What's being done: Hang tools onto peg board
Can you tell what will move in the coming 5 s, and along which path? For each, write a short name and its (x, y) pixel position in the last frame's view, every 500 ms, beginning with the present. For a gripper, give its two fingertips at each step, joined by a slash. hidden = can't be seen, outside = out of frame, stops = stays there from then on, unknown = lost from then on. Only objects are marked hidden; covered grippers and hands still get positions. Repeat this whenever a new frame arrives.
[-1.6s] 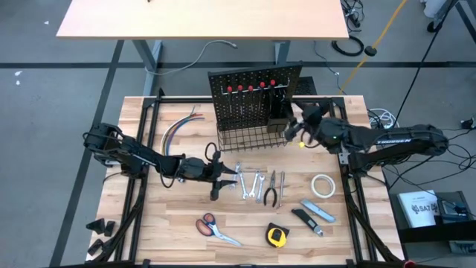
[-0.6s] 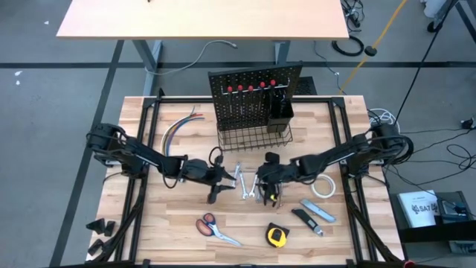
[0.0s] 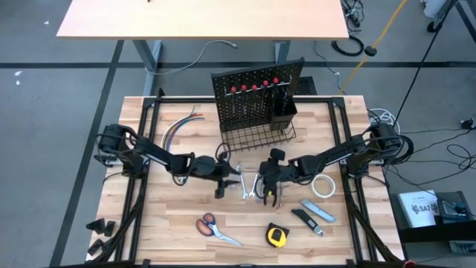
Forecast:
robot's left gripper: (241, 175)/(241, 183) (239, 193)/(236, 200) (256, 200)/(255, 204) (261, 204)/(261, 204) (260, 201)/(260, 201) (259, 200)/(259, 200) (258, 199)/(258, 199) stops
robot's right gripper: (258, 177)/(260, 168) (261, 194)/(260, 185) (262, 188)/(262, 188) (262, 185)/(262, 185) (264, 181)/(264, 181) (264, 180)/(264, 180) (263, 176)/(263, 176) (260, 182)/(265, 176) (256, 185)/(262, 179) (256, 184)/(261, 179) (261, 182)/(261, 182)

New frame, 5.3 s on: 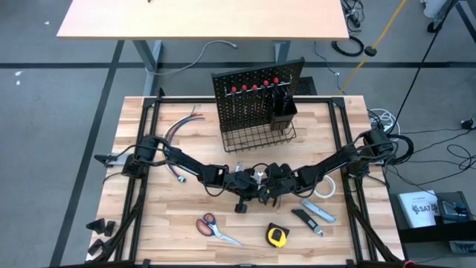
small silver wrench: (260, 185) (260, 184) (260, 185) (260, 185) (260, 185) (260, 185) (259, 185) (259, 185) (258, 185) (258, 183) (266, 166)
robot's left gripper: (255, 197)/(255, 199) (255, 197)/(254, 198) (254, 198)/(254, 199) (252, 200)/(252, 200) (252, 200)/(252, 200) (252, 201)/(252, 201) (252, 201)/(252, 201) (252, 202)/(251, 202) (252, 194)/(252, 196) (251, 190)/(251, 191) (237, 173)/(237, 175)
robot's right gripper: (265, 181)/(265, 181) (268, 178)/(268, 178) (265, 178)/(268, 176) (258, 180)/(263, 173) (258, 176)/(263, 170) (254, 177)/(259, 172) (256, 184)/(259, 179) (257, 185)/(258, 183) (256, 182)/(256, 182) (258, 177)/(258, 177) (267, 163)/(267, 163)

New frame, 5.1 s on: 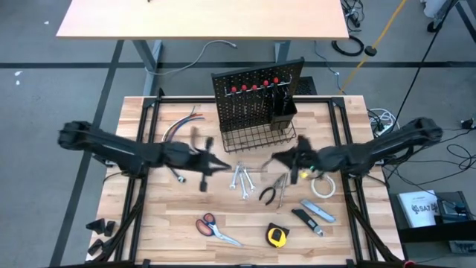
small silver wrench: (268, 162) (276, 138) (285, 113) hidden hidden hidden hidden hidden hidden hidden hidden
robot's left gripper: (232, 166)/(231, 168) (218, 154)/(218, 156) (217, 152)/(217, 154) (217, 151)/(217, 153) (217, 151)/(217, 153) (217, 152)/(217, 153) (218, 166)/(218, 168) (232, 178)/(232, 179) (241, 170)/(241, 170) (239, 162)/(239, 162) (235, 157)/(235, 157)
robot's right gripper: (273, 154)/(273, 154) (304, 104)/(304, 104) (292, 98)/(292, 98) (282, 100)/(282, 100) (281, 100)/(282, 100) (280, 102)/(286, 97) (273, 131)/(278, 124) (263, 170)/(265, 163) (254, 172)/(254, 172) stops

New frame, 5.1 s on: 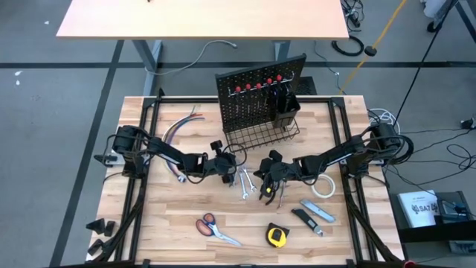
robot's left gripper: (235, 156)/(235, 156) (228, 144)/(228, 144) (230, 149)/(230, 149) (234, 166)/(234, 166) (240, 166)/(240, 166) (244, 165)/(244, 166) (245, 167)/(245, 167) (244, 167)/(244, 167) (245, 169)/(245, 169) stops
robot's right gripper: (253, 174)/(253, 174) (254, 174)/(254, 174) (254, 174)/(254, 174) (254, 175)/(254, 175) (252, 175)/(252, 175) (252, 176)/(252, 176) (252, 176)/(252, 176) (252, 176)/(252, 176) (254, 178)/(254, 178) (262, 186)/(261, 182) (262, 189)/(260, 180)

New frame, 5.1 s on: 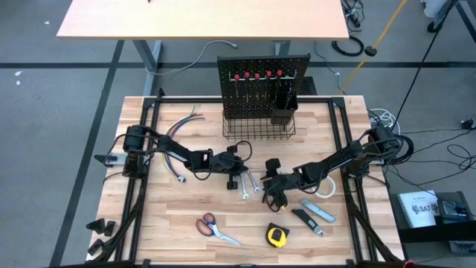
small silver wrench: (251, 179) (249, 182) (248, 182) (246, 182) (246, 182) (247, 182) (248, 182) (251, 175) (274, 141) (297, 101) hidden
black-handled pliers: (272, 190) (272, 190) (269, 192) (266, 193) stops
robot's right gripper: (262, 189)/(260, 180) (255, 193)/(252, 185) (250, 198)/(248, 190) (248, 196)/(245, 188) (249, 189)/(247, 182) (249, 187)/(247, 180) (246, 182)/(246, 182) (249, 179)/(249, 179) (272, 147)/(272, 147) (302, 102)/(302, 102) (288, 94)/(288, 93)

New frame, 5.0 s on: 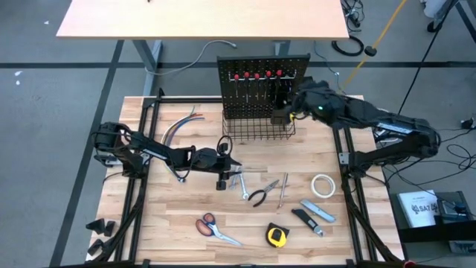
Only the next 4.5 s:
robot's right gripper: (288, 94)/(288, 93) (283, 97)/(283, 97) (283, 98)/(285, 97) (282, 98)/(287, 94) (272, 126)/(276, 120) (264, 167)/(265, 161) (257, 178)/(257, 178) (252, 184)/(252, 184) stops

